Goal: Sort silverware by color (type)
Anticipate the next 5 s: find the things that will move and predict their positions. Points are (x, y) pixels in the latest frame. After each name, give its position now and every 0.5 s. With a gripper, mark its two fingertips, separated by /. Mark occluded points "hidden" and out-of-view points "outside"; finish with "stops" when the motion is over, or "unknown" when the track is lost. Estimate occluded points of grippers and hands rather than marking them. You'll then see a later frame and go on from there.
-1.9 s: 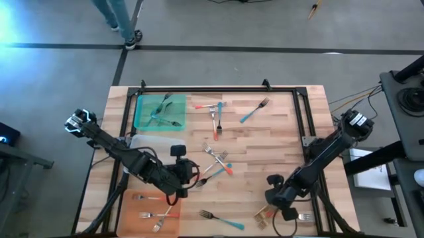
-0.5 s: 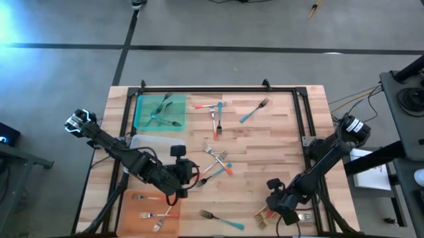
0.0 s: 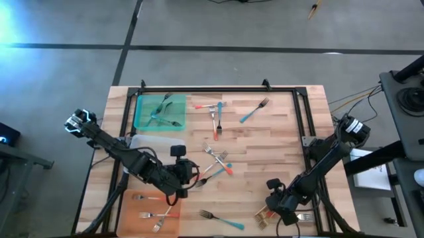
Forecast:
gold fork: (273, 208) (271, 205) (253, 190) (235, 174) (215, 163) (207, 152) (214, 138) (221, 126) (227, 114) (231, 106) (229, 101)
robot's left gripper: (199, 167)/(200, 171) (199, 167)/(200, 171) (199, 167)/(199, 171) (197, 164)/(197, 169) (190, 145)/(192, 149) (171, 130)/(174, 134) (169, 116)/(172, 118) (187, 131)/(189, 134) (205, 116)/(206, 119) (203, 103)/(204, 106) (202, 103)/(205, 109)
robot's right gripper: (272, 207)/(271, 204) (272, 206)/(272, 205) (262, 197)/(262, 196) (234, 173)/(234, 172) (202, 162)/(202, 162) (199, 148)/(199, 148) (209, 138)/(209, 137) (222, 120)/(223, 119) (230, 106)/(230, 105) (230, 107)/(230, 106) (229, 96)/(230, 96)

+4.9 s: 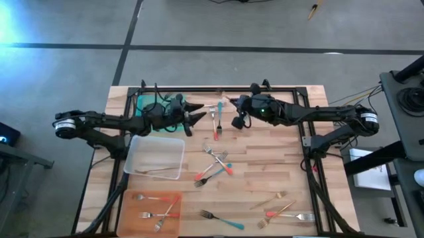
gold fork: (232, 102) (219, 100) (219, 101) (218, 103) (218, 104) (198, 108) hidden hidden (161, 151) stops
robot's left gripper: (204, 105)/(206, 112) (203, 100)/(207, 106) (208, 97)/(212, 102) (211, 95)/(214, 98) (212, 97)/(212, 97) (205, 96)/(205, 96) (164, 129)/(164, 129) (156, 147)/(156, 148) (164, 148)/(164, 149) (176, 152)/(176, 153) (178, 157)/(178, 158)
robot's right gripper: (230, 100)/(230, 100) (216, 98)/(216, 97) (213, 100)/(213, 99) (212, 101)/(213, 101) (212, 101)/(212, 101) (224, 107)/(225, 104) (239, 122)/(240, 120) (239, 146)/(240, 142) (261, 172)/(262, 167) (274, 190)/(273, 185) (274, 201)/(273, 196)

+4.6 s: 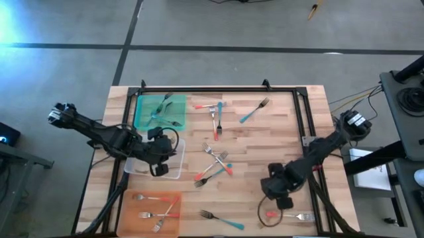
gold fork: (269, 200) (268, 199) (267, 198) (264, 190) (252, 160) (244, 137) (245, 123) (249, 112) (247, 106) (243, 104) (242, 103)
robot's left gripper: (176, 152)/(176, 153) (178, 158)/(178, 159) (178, 159)/(178, 160) (188, 156)/(189, 158) (213, 159)/(213, 160) (226, 145)/(226, 146) (235, 130)/(235, 131) (237, 123)/(237, 124) (236, 107)/(238, 113) (236, 96)/(239, 103) (236, 94)/(238, 98)
robot's right gripper: (276, 193)/(274, 189) (274, 200)/(273, 196) (273, 196)/(273, 195) (260, 185)/(260, 184) (247, 151)/(247, 151) (244, 136)/(244, 136) (246, 122)/(246, 122) (251, 111)/(251, 111) (249, 109)/(249, 109) (242, 104)/(243, 104) (240, 103)/(240, 103)

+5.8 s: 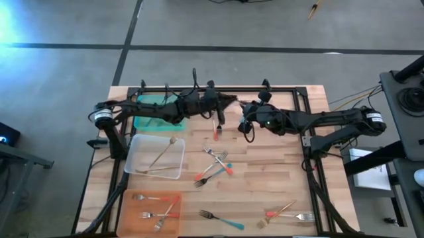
gold fork: (241, 102) hidden hidden hidden (152, 151) (152, 155) (157, 157) (159, 157) (157, 160) (156, 165) (154, 169)
robot's left gripper: (235, 94)/(235, 94) (211, 100)/(211, 100) (163, 120)/(163, 121) (154, 141)/(154, 141) (155, 147)/(156, 147) (152, 153)/(152, 154) (167, 153)/(167, 153) (161, 155)/(161, 155) (161, 154)/(162, 156) (178, 158)/(178, 163) (196, 163)/(195, 169)
robot's right gripper: (239, 105)/(240, 104) (247, 116)/(248, 113) (256, 120)/(258, 118) (256, 120)/(258, 118) (256, 131)/(258, 128) (264, 150)/(265, 147) (265, 152)/(266, 149) (264, 152)/(266, 149) (264, 152)/(265, 149) (266, 165)/(267, 163) (266, 190)/(265, 187)

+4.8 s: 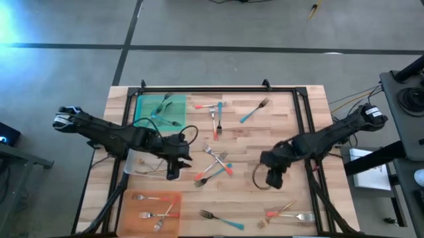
gold fork: (276, 214) (276, 214) (276, 213) (276, 212) (277, 210) (277, 208) (270, 205) (253, 196) (226, 169) (221, 142) (218, 136)
robot's left gripper: (192, 161)/(191, 166) (199, 171)/(198, 176) (200, 183)/(198, 189) (200, 183)/(198, 189) (200, 183)/(198, 189) (200, 183)/(198, 189) (199, 183)/(197, 189) (193, 175)/(191, 181) (174, 131)/(176, 136) (174, 137)/(175, 142) (166, 119)/(168, 124)
robot's right gripper: (269, 180)/(269, 177) (269, 204)/(268, 200) (275, 225)/(273, 223) (276, 222)/(274, 220) (272, 216)/(270, 214) (274, 211)/(273, 209) (272, 213)/(272, 213) (248, 197)/(248, 197) (219, 170)/(219, 169) (214, 143)/(214, 143) (207, 129)/(207, 128)

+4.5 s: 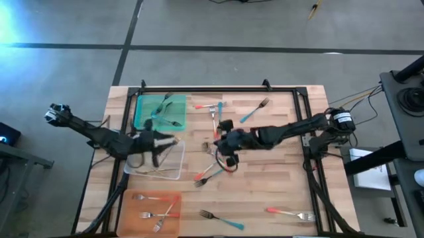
gold fork: (221, 142) (218, 136) (215, 129) (209, 123) (201, 118) (193, 113) (191, 112) (188, 113) (180, 115) (170, 118) (153, 132)
robot's left gripper: (174, 137)/(175, 142) (166, 119)/(168, 124) (169, 114)/(171, 118) (176, 118)/(179, 127) (178, 111)/(182, 119) (176, 104)/(181, 112) (175, 102)/(181, 109) (177, 104)/(178, 105) (174, 102)/(174, 102) (172, 113)/(172, 113) (160, 127)/(160, 127)
robot's right gripper: (214, 143)/(214, 143) (207, 129)/(207, 128) (206, 128)/(206, 127) (202, 118)/(202, 117) (195, 105)/(195, 105) (184, 104)/(184, 104) (182, 108)/(182, 108) (182, 109)/(182, 109) (184, 109)/(185, 107) (215, 119)/(216, 116) (222, 121)/(223, 119)

